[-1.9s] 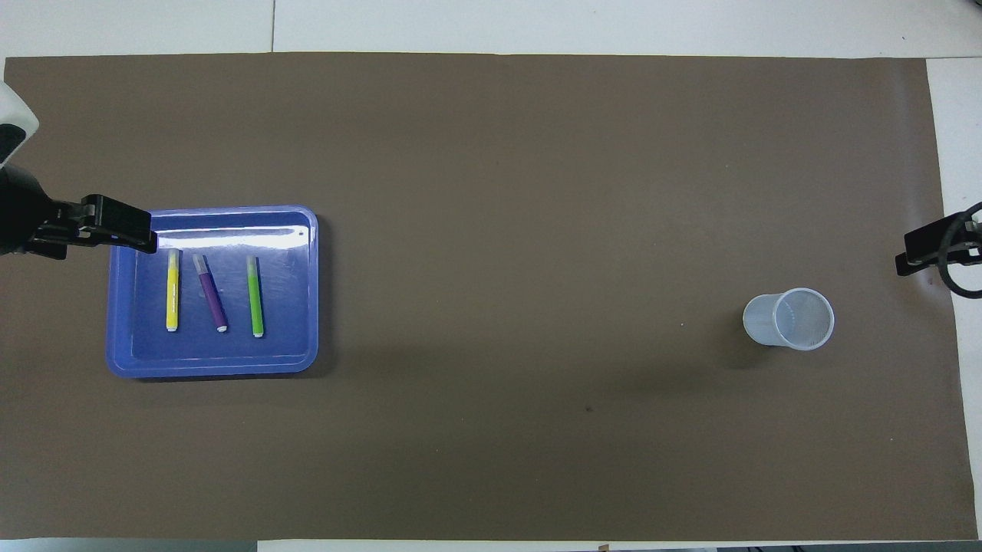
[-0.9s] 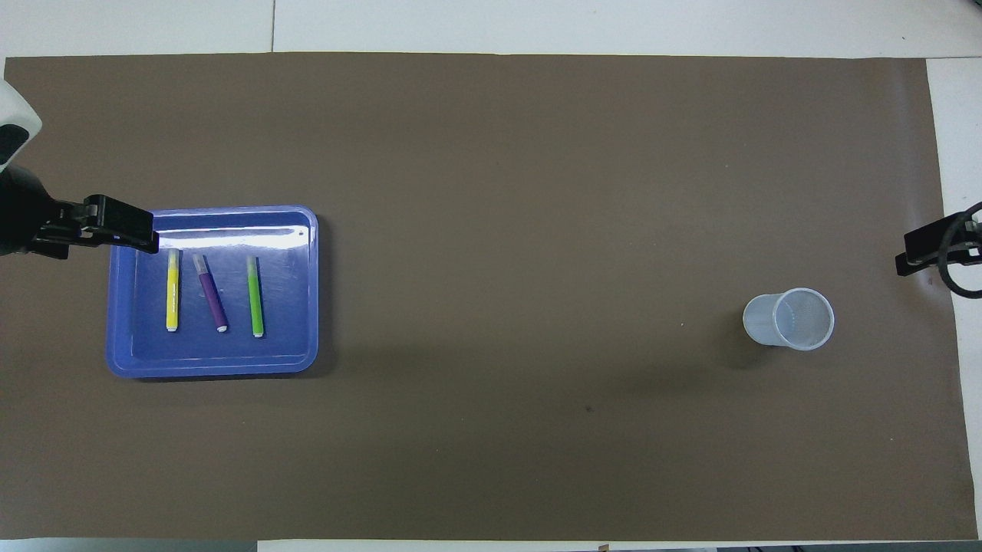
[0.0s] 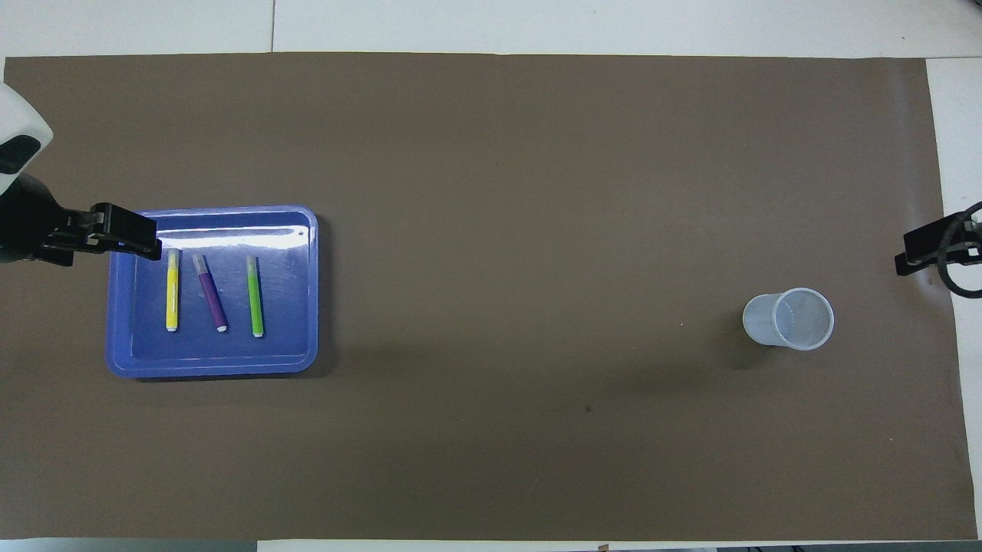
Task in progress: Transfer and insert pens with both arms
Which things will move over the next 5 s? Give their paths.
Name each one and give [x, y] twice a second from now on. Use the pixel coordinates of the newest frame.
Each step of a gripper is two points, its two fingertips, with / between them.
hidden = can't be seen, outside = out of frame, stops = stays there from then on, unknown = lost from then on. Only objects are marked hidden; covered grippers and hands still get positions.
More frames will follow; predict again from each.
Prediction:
yellow pen: [173, 291] [173, 291] [173, 291] [173, 291] [173, 291] [173, 291] [173, 290] [172, 285] [163, 275] [211, 272] [316, 273]
robot's left gripper: [152, 249]/[69, 256] [127, 267]/[52, 271] [147, 274]/[86, 273] [177, 279]/[125, 276] [187, 283]/[144, 280] [188, 284]/[153, 282] [177, 283]/[167, 282] [175, 279]/[165, 278] [166, 268]/[156, 267] [185, 256]/[174, 258] [320, 258]/[311, 268]
robot's right gripper: outside/[905, 265] outside/[905, 265] outside/[905, 265] outside/[901, 265] outside/[901, 265] outside/[898, 265] [964, 264]/[881, 258] [909, 265]/[842, 254] [830, 271]/[782, 254] [781, 279]/[745, 247] [684, 248]/[657, 203]

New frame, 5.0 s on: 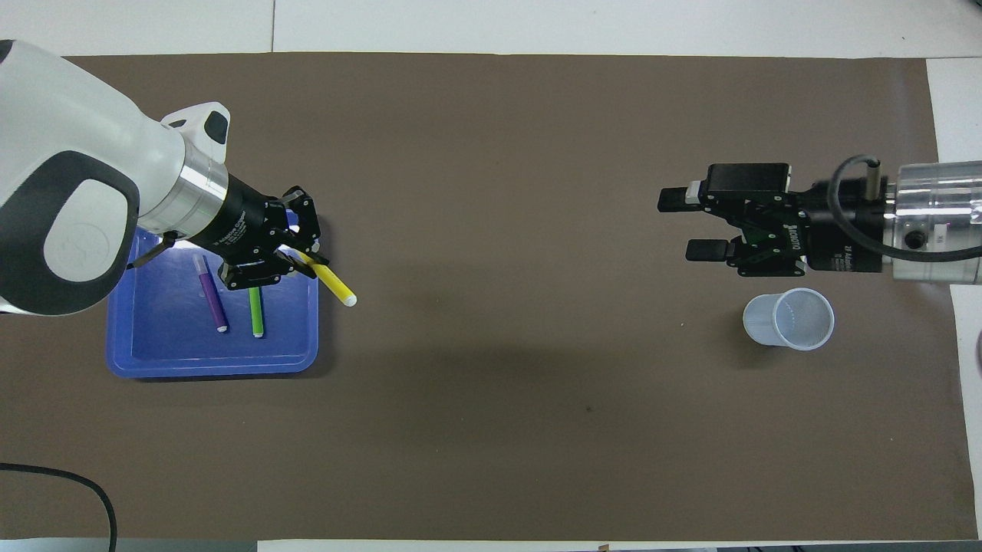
yellow pen: [321, 273] [407, 265] [457, 248] [477, 254] [477, 255] [477, 252] [477, 251] [478, 253] [569, 271] [744, 288] [824, 306]
robot's left gripper: [323, 258]/[315, 268] [404, 255]/[401, 269] [434, 240]/[434, 254] [457, 247]/[456, 261] [459, 246]/[459, 261] [460, 244]/[460, 259] [461, 244]/[461, 259] [460, 244]/[460, 259] [452, 215]/[451, 280] [402, 199]/[387, 275] [326, 239]/[282, 291]
robot's right gripper: [681, 248]/[654, 202] [544, 261]/[504, 218] [530, 264]/[497, 234] [507, 266]/[482, 247] [514, 253]/[490, 234] [508, 251]/[489, 235] [507, 251]/[489, 236] [502, 248]/[494, 241] [585, 255]/[575, 251] [801, 267]/[791, 271] [847, 289]/[835, 295]

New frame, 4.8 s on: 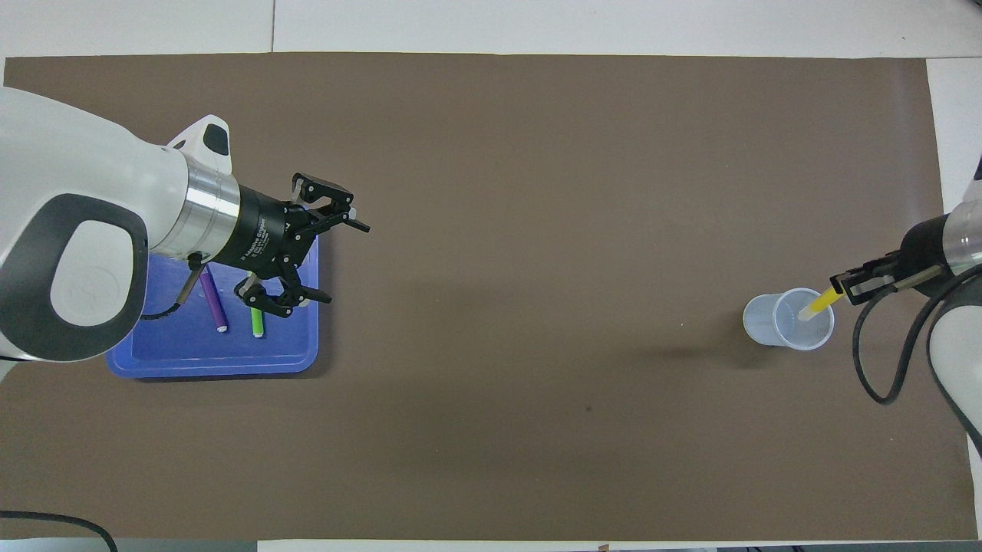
yellow pen: [827, 299] [820, 317] [789, 313] [789, 314] [789, 314] [789, 314] [789, 314] [789, 314] [789, 314] [789, 314] hidden
purple pen: [210, 293] [210, 293] [210, 293] [210, 293] [210, 293] [210, 293] [209, 293] [208, 292] [212, 285] [219, 275] [334, 254]
robot's left gripper: [357, 228]/[322, 292] [272, 254]/[216, 283] [239, 264]/[181, 268] [235, 272]/[184, 269] [228, 276]/[182, 272] [221, 280]/[183, 279] [215, 283]/[201, 283] [212, 281]/[203, 282] [200, 273]/[190, 273] [216, 258]/[206, 262] [334, 238]/[327, 249]
robot's right gripper: [850, 278]/[838, 283] [839, 301]/[829, 306] [833, 298]/[804, 312] [850, 266]/[792, 291] [753, 268]/[698, 276] [674, 270]/[623, 254] [618, 274]/[571, 247] [607, 277]/[560, 249] [597, 273]/[548, 245] [581, 261]/[538, 227] [552, 256]/[507, 221]

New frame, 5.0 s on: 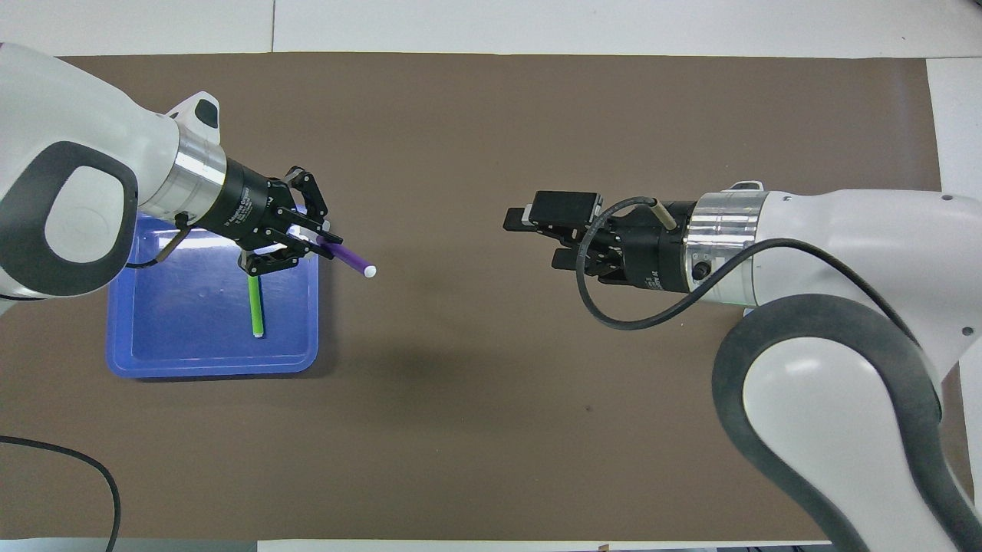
purple pen: [339, 253] [413, 247] [452, 257] [463, 261] [463, 260] [462, 257] [462, 257] [494, 282] [644, 309] [783, 314] [805, 310]
robot's left gripper: [338, 238]/[332, 250] [408, 237]/[405, 250] [450, 251]/[447, 265] [452, 251]/[450, 264] [451, 249]/[449, 262] [447, 245]/[445, 259] [448, 247]/[446, 261] [449, 230]/[441, 275] [407, 198]/[388, 272] [292, 219]/[249, 268] [265, 271]/[208, 280]
robot's right gripper: [550, 256]/[505, 221] [517, 262]/[472, 229] [500, 259]/[456, 227] [490, 255]/[458, 232] [482, 258]/[455, 240] [474, 261]/[458, 251] [473, 263]/[464, 257] [488, 282]/[478, 277] [660, 309]/[649, 309] [814, 306]/[802, 312] [825, 296]/[814, 302]

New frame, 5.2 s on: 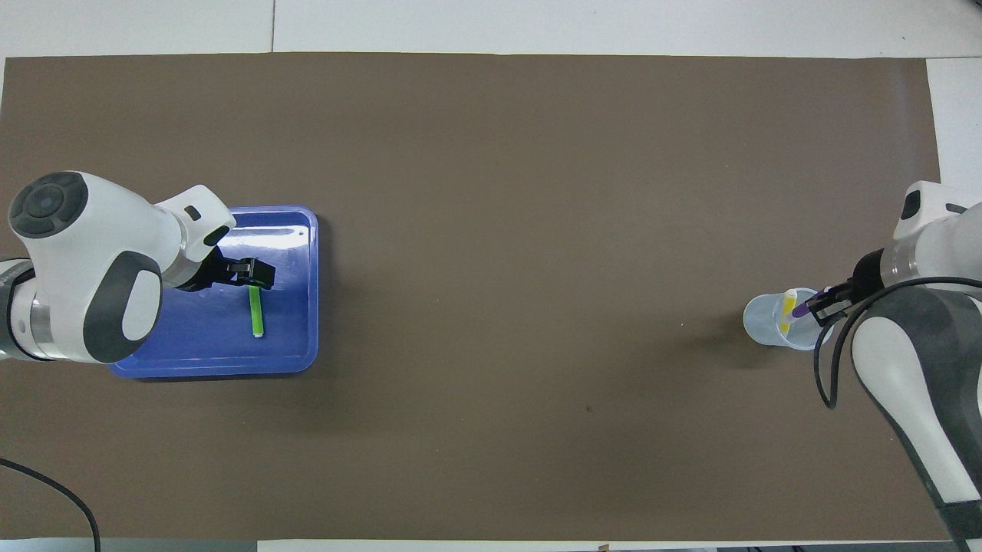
green pen: [255, 296] [255, 296] [255, 296] [242, 295] [246, 287] [314, 272] [393, 253] [429, 250] [462, 261] [475, 271] [476, 271]
robot's left gripper: [265, 280]/[210, 279] [274, 283]/[228, 279] [264, 283]/[236, 279] [253, 280]/[244, 279] [227, 270]/[217, 270] [308, 254]/[300, 262] [378, 237]/[374, 249] [413, 241]/[410, 255] [441, 252]/[439, 266] [455, 263]/[453, 276] [455, 261]/[453, 275]
robot's right gripper: [823, 299]/[813, 304] [850, 288]/[808, 308] [785, 261]/[731, 269] [704, 264]/[665, 240] [625, 272]/[592, 231] [596, 289]/[557, 253] [560, 314]/[513, 287] [533, 292]/[484, 265] [526, 267]/[484, 238] [508, 266]/[477, 247] [503, 264]/[478, 249]

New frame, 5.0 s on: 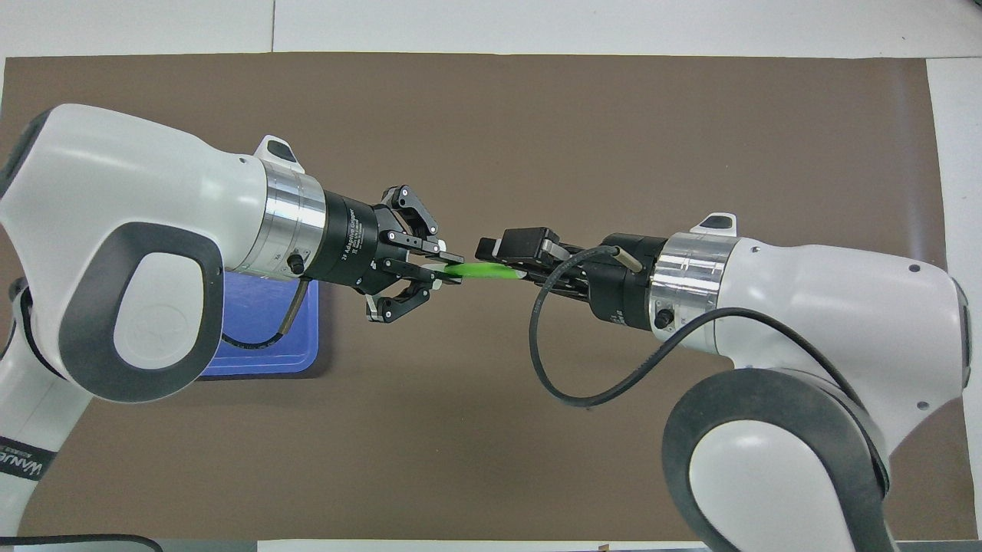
green pen: [476, 271] [474, 269] [520, 293] [725, 296] [826, 307] [813, 323] [793, 316] [786, 317] stops
robot's left gripper: [455, 261]/[453, 274] [453, 257]/[451, 271] [450, 227]/[436, 296] [389, 220]/[351, 284] [392, 221]/[349, 282] [321, 226]/[260, 269] [187, 250]/[100, 262] [163, 275]/[74, 271] [164, 265]/[79, 263] [174, 261]/[90, 257] [171, 260]/[86, 256]
robot's right gripper: [503, 264]/[478, 249] [494, 261]/[485, 256] [511, 281]/[500, 278] [744, 284]/[733, 289] [845, 293]/[834, 299] [827, 309]/[816, 313] [831, 292]/[805, 302] [926, 272]/[854, 295] outside/[920, 291] outside/[892, 285] outside/[911, 281]

